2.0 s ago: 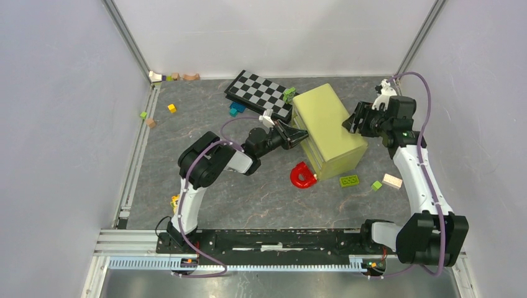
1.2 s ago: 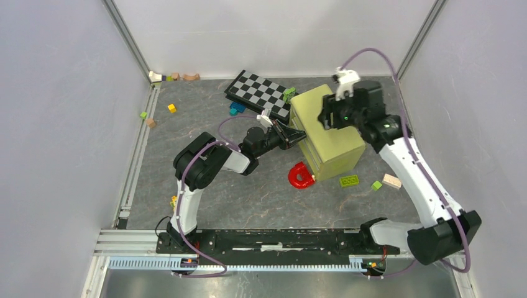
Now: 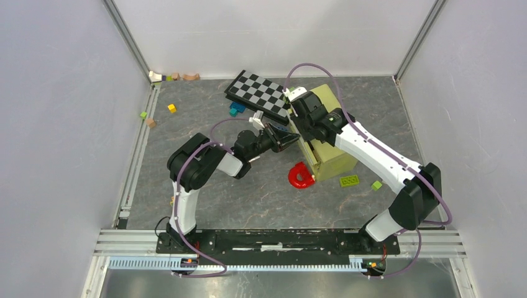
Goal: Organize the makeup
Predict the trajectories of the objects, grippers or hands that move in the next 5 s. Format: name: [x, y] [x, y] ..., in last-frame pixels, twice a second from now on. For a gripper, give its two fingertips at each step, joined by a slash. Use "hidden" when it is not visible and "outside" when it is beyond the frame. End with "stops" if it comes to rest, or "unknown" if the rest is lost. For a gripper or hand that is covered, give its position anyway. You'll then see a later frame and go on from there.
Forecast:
olive green drawer cabinet: [328, 131] [328, 131] [328, 131] [332, 129] [336, 128] [340, 127] [345, 125] [349, 124] stops
olive green drawer: [304, 142] [297, 143] [293, 145] [298, 143] [303, 142] [308, 140] [313, 138] [318, 137] stops
robot's left gripper: [298, 136]/[299, 135] [286, 140]/[286, 139] [277, 144]/[277, 144] [269, 147]/[271, 145] [239, 144]/[251, 138] [221, 159]/[239, 152] [214, 157]/[234, 150] [203, 162]/[223, 154] [210, 166]/[225, 160] [215, 161]/[222, 158] [220, 160]/[223, 159]
robot's right gripper: [306, 132]/[312, 129] [309, 131]/[315, 127] [310, 130]/[315, 127] [309, 131]/[315, 127] [296, 137]/[301, 134] [301, 137]/[307, 135] [318, 131]/[324, 129] [322, 126]/[328, 124] [320, 121]/[327, 119] stops

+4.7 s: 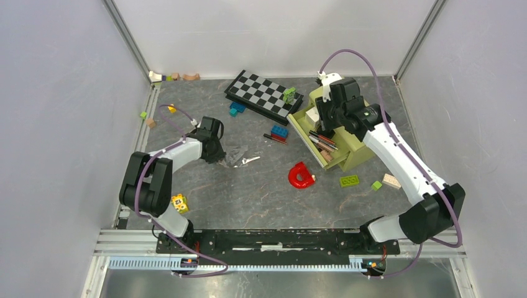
clear plastic bag: [233, 156] [235, 149] [238, 142] [255, 141] [273, 142] [273, 143] [273, 143] [273, 143] [274, 144] [273, 146] [265, 145]
robot's left gripper: [218, 160]/[222, 158] [220, 156]/[223, 154] [220, 144]/[223, 143] [255, 126]/[258, 126] [263, 129]/[268, 129] [256, 148]/[270, 148] [257, 149]/[270, 149] [258, 147]/[269, 148] [261, 149]/[264, 149] [259, 151]/[261, 152] [257, 139]/[259, 140]
robot's right gripper: [321, 121]/[328, 119] [322, 122]/[329, 120] [325, 120]/[332, 118] [330, 116]/[338, 113] [333, 116]/[342, 113] stops

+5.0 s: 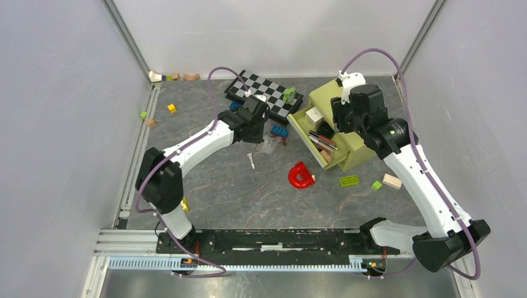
clear plastic bag: [264, 145] [288, 135] [310, 127] [321, 129] [323, 136] [324, 135] [322, 133] [323, 137] [325, 142] [325, 145] [330, 148]
robot's left gripper: [257, 139]/[259, 140] [270, 121]/[272, 122] [300, 122]/[302, 122] [313, 127]/[314, 128] [311, 133]/[312, 134] [317, 132]/[319, 133] [315, 126]/[318, 128] [314, 123]/[321, 128] [319, 134]/[325, 139] [324, 135]/[329, 139] [332, 142]/[337, 147]

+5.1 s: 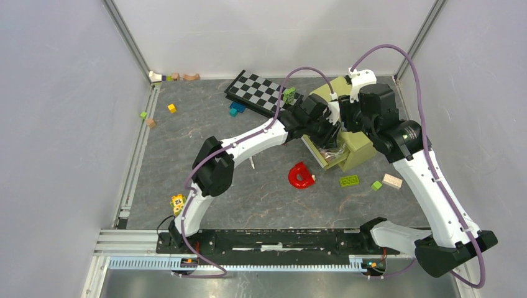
clear plastic bag: [331, 149] [330, 148] [328, 144] [326, 144] [323, 142] stops
small white makeup tube: [251, 161] [251, 161] [251, 161] [251, 161] [251, 161] [251, 161] [251, 161] [251, 161] [253, 158] [263, 146] [281, 133]
robot's left gripper: [332, 143]/[336, 147] [331, 145]/[335, 149] [324, 138]/[330, 143] [322, 138]/[330, 145] [309, 121]/[321, 129] [236, 145]/[254, 142] [238, 157]/[254, 153] [241, 160]/[254, 156] [248, 158]/[252, 157] [249, 157]/[252, 157] [278, 123]/[280, 122]

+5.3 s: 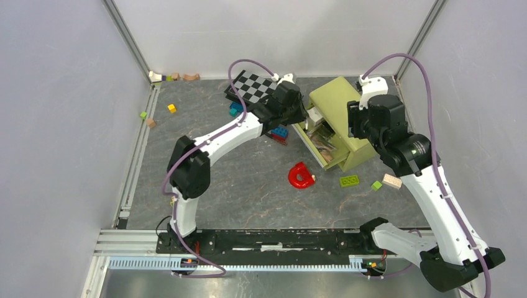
red lip gloss with black cap: [275, 138] [275, 138] [275, 138] [275, 138] [275, 138] [276, 138] [278, 136] [279, 135] [271, 140] [267, 142] [284, 132]
robot's left gripper: [305, 115]/[307, 115] [304, 119]/[310, 117] [302, 116]/[310, 114] [268, 116]/[275, 113] [262, 134]/[268, 131] [265, 137]/[272, 132] [275, 136]/[281, 133] [276, 136]/[281, 135] [268, 139]/[271, 139] [254, 151]/[256, 151] [289, 123]/[292, 122]
robot's right gripper: [350, 120]/[363, 117] [353, 121]/[366, 118] [353, 121]/[367, 119] [352, 123]/[365, 121] [351, 125]/[365, 123] [352, 126]/[366, 123] [354, 125]/[368, 123] stops

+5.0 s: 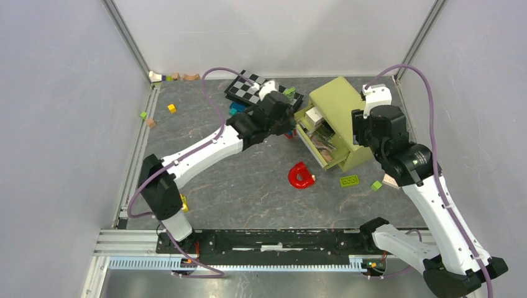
red lip gloss with black cap: [284, 132] [309, 133] [323, 136] [323, 142] [327, 145] stops
robot's left gripper: [292, 123]/[295, 122] [320, 127]/[322, 126] [321, 132]/[323, 131] [321, 135]/[323, 134] [327, 144]/[330, 142] [328, 140]/[336, 136] [316, 121]/[332, 116] [278, 140]/[292, 136] [278, 152]/[290, 150] [287, 157]/[298, 155] [297, 155]/[306, 153]
robot's right gripper: [357, 127]/[372, 124] [360, 128]/[376, 126] [361, 127]/[378, 125] [362, 128]/[379, 126] [364, 127]/[382, 126] [363, 127]/[383, 125] [352, 122]/[373, 120] [362, 102]/[383, 103] [380, 99]/[398, 103] [374, 104]/[391, 107] [372, 103]/[388, 106]

